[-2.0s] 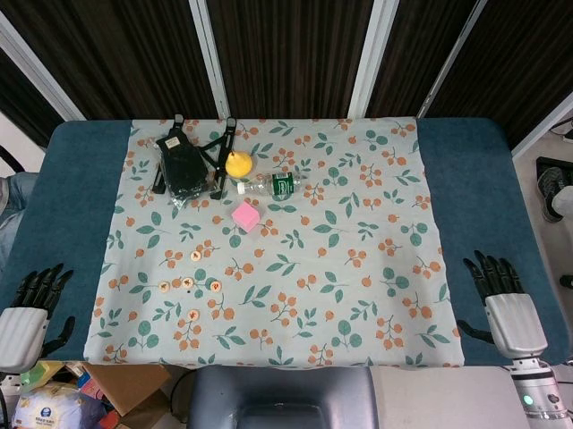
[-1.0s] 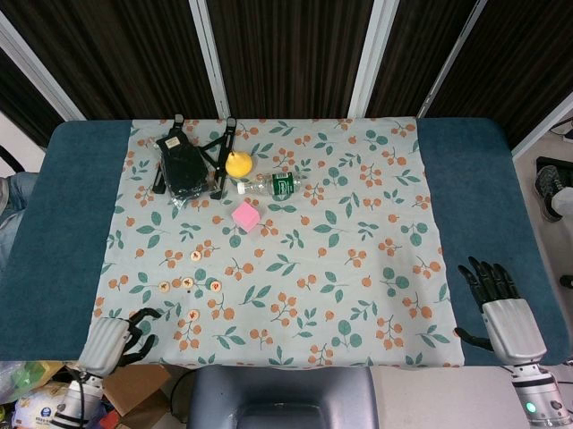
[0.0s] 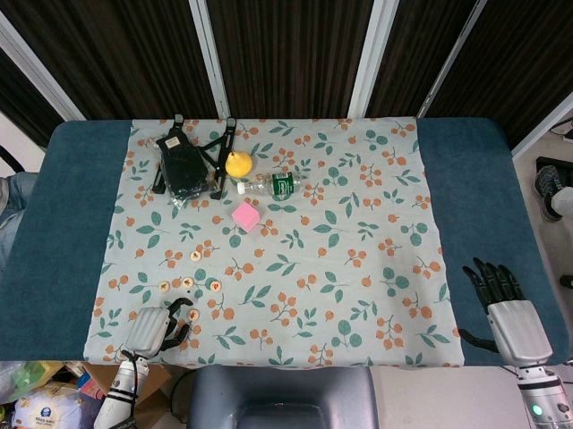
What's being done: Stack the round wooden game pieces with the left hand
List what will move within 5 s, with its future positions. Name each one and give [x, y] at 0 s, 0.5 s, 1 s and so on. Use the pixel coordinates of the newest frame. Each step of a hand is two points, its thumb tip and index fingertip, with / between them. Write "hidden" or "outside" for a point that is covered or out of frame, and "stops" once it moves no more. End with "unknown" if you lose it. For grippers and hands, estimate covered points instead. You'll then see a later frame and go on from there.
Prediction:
round wooden game piece: [193, 315] [193, 315] [193, 316] [187, 308] [155, 283] [160, 285] [161, 285] [162, 286] [162, 286] hidden hidden
left robot hand: [187, 325]/[192, 304] [190, 323]/[193, 308] [191, 323]/[195, 310] [186, 315]/[189, 301] [155, 290]/[156, 277] [159, 293]/[160, 279] [160, 292]/[161, 279] [162, 292]/[162, 279] [165, 292]/[166, 277] [182, 289]/[183, 272] [184, 290]/[184, 274]

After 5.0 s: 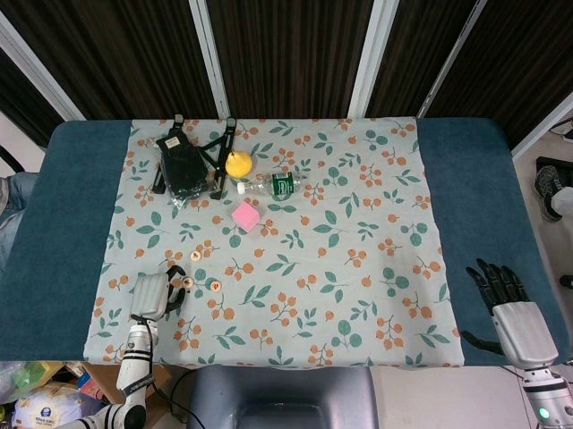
round wooden game piece: [187, 282] [187, 282] [187, 282] [183, 282] [171, 283] [165, 284] stops
left robot hand: [184, 290]/[184, 274] [186, 290]/[187, 275] [187, 289]/[188, 276] [183, 289]/[184, 275] [171, 289]/[171, 276] [165, 291]/[165, 277] [164, 291]/[165, 277] [165, 292]/[166, 278] [168, 292]/[170, 275] [173, 298]/[176, 282] [170, 299]/[174, 285]

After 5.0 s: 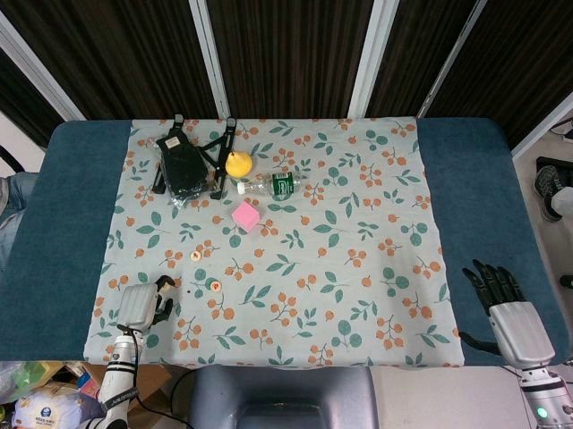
round wooden game piece: [215, 286] [215, 286] [215, 286] [215, 286] [215, 286] [214, 287] [212, 286] [180, 282] [162, 284] stops
left robot hand: [170, 299]/[174, 285] [170, 298]/[173, 283] [195, 296]/[198, 278] [210, 297]/[214, 281] [215, 294]/[218, 278] [215, 293]/[217, 281] [213, 292]/[215, 280] [181, 290]/[183, 276] [163, 291]/[165, 278] stops

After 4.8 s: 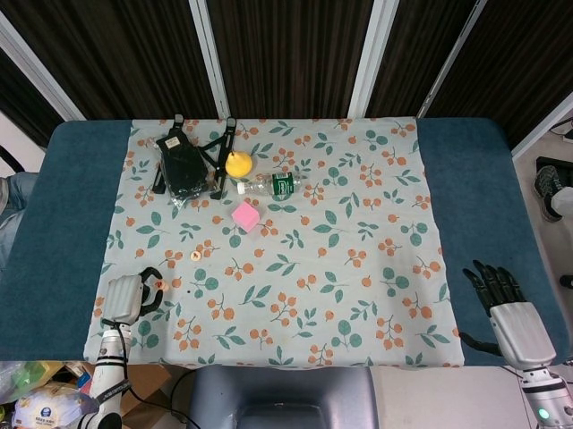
round wooden game piece: [195, 256] [195, 256] [195, 256] [195, 256] [195, 256] [195, 256] [195, 256] [196, 255] [194, 254] [165, 272] [158, 280]
left robot hand: [160, 291]/[161, 278] [164, 288]/[165, 272] [178, 275]/[179, 257] [194, 264]/[195, 246] [199, 262]/[200, 245] [198, 263]/[199, 246] [196, 262]/[197, 248] [197, 262]/[198, 249] [195, 261]/[197, 248] [166, 279]/[167, 265] [158, 286]/[160, 273]

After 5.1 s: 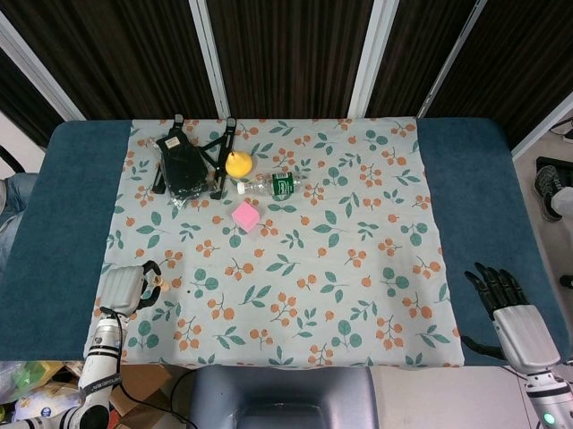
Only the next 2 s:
left robot hand: [158, 287]/[159, 274] [157, 289]/[159, 276] [155, 289]/[157, 276] [155, 290]/[158, 275] [151, 299]/[155, 269]

